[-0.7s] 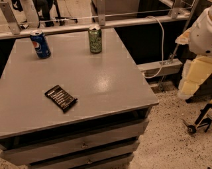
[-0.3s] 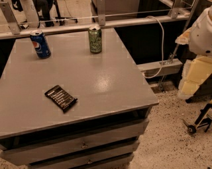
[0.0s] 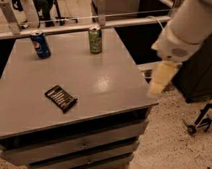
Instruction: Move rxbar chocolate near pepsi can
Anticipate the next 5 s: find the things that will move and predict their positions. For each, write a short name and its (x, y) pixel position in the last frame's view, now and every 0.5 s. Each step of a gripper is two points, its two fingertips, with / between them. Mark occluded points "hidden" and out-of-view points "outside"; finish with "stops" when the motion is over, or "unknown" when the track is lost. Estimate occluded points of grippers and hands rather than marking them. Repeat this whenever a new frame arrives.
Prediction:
black rxbar chocolate bar: (61, 98) (61, 98) (61, 98) (61, 98) (61, 98) (61, 98) (61, 98) (61, 98) (60, 99) (64, 93) (76, 73)
robot gripper with yellow fingers: (152, 96)/(152, 47) (118, 91)/(124, 48) (98, 89)/(107, 50) (80, 90)/(92, 53) (57, 93)/(72, 59) (49, 102)/(68, 68) (42, 111)/(65, 77) (49, 110)/(65, 86) (52, 107)/(62, 91) (58, 98)/(65, 87) (71, 77)/(77, 66)

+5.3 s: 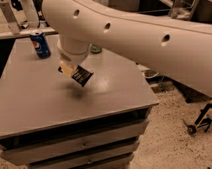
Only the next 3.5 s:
black rxbar chocolate bar: (76, 73) (64, 64) (55, 61) (54, 61) (54, 59) stops
robot gripper with yellow fingers: (71, 77)/(77, 66) (59, 67)/(65, 57) (50, 64)/(56, 55) (49, 64)/(55, 55) (49, 62)/(56, 54) (48, 62)/(58, 52) (41, 65)/(60, 49) (45, 64)/(65, 43)

